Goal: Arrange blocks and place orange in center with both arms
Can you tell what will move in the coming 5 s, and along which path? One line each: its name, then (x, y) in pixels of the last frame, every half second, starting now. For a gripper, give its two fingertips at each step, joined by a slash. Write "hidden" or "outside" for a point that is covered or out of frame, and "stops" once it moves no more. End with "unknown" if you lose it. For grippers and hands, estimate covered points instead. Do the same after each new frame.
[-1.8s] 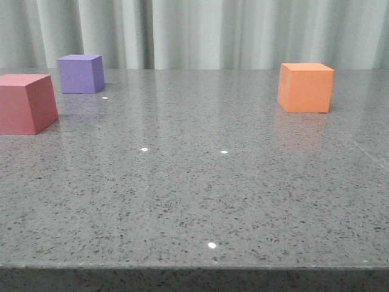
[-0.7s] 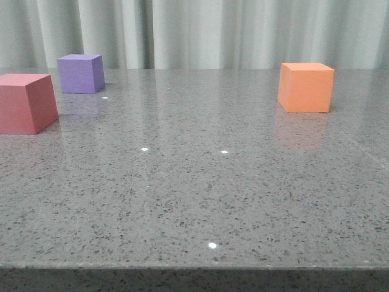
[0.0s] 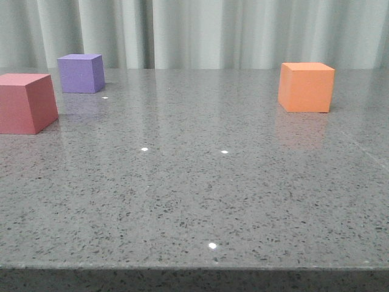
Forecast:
orange block: (306, 88) (306, 88) (306, 88) (306, 88) (297, 75) (275, 61) (225, 74) (184, 84) stops
right gripper: outside outside (298, 26)/(360, 32) (287, 51)/(345, 55) (272, 61)/(324, 61) (252, 54)/(298, 51) (203, 67)/(247, 67) (162, 78)/(205, 81) (161, 60)/(211, 64) (167, 32)/(221, 36) outside

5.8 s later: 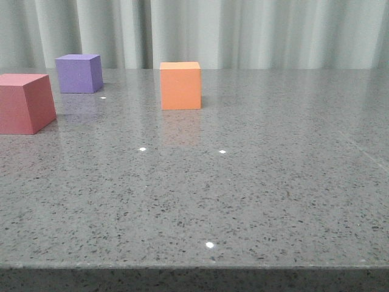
left gripper: outside outside outside outside outside outside outside outside outside (137, 37)/(201, 31) (151, 44)/(212, 45)

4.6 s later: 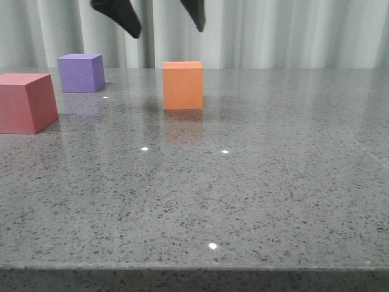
orange block: (182, 86) (182, 86) (182, 86) (180, 84) (154, 33) (100, 24) (42, 30) (51, 70) (57, 85) stops
left gripper: (137, 37)/(201, 31) (155, 46)/(215, 48) (154, 75)/(210, 80) (158, 80)/(203, 86) (131, 25)/(176, 34) (74, 15)/(123, 26) (12, 20)/(63, 31) (23, 61)/(70, 72) (30, 75)/(76, 86) (29, 71)/(84, 80) outside

